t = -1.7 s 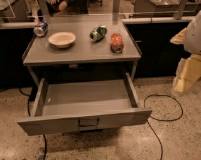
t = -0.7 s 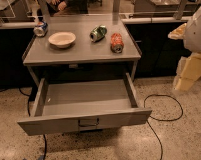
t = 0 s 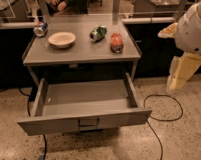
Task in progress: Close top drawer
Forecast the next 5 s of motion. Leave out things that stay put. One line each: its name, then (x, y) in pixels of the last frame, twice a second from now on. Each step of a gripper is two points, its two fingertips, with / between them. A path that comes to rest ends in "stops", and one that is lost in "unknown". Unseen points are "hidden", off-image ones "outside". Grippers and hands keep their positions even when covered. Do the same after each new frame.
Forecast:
robot gripper: (159, 35)/(171, 92) (150, 42)/(163, 96) (145, 58)/(154, 94) (143, 75)/(147, 90) (145, 85)/(146, 88) (141, 92)/(143, 96) (139, 96)/(140, 100) (134, 99)/(136, 103) (139, 94)/(141, 98) (143, 89)/(144, 93) (140, 91)/(142, 95)

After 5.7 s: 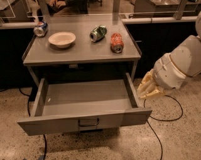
robot gripper: (137, 92)/(139, 97) (136, 95)/(138, 99) (135, 97)/(137, 101) (129, 108)/(131, 112) (121, 118)/(122, 121) (114, 124)/(115, 127) (109, 127)/(111, 131) (107, 130)/(108, 134) (104, 133)/(106, 137) stops

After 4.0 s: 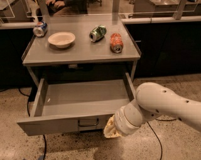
robot gripper: (104, 133)/(106, 137) (104, 133)/(105, 137) (103, 134)/(105, 137) (104, 133)/(105, 136) (105, 129)/(106, 133) (107, 127)/(108, 130) (106, 127)/(107, 130) (103, 125)/(104, 129) (101, 124)/(101, 127) (99, 122)/(99, 125) (98, 120)/(99, 124)

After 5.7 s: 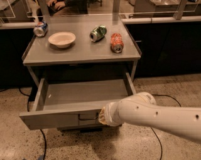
gray drawer with black handle: (85, 102) (85, 99) (84, 96) (84, 96) (84, 95) (84, 94) (84, 92) (84, 88) (84, 86) (84, 85) (84, 83)
robot gripper: (99, 117)/(99, 121) (99, 112)/(100, 115) (99, 106)/(100, 109) (99, 106)/(100, 109) (100, 105)/(100, 108) (100, 101)/(101, 105) (101, 95)/(102, 98) (103, 87)/(104, 90) (103, 84)/(104, 88) stops

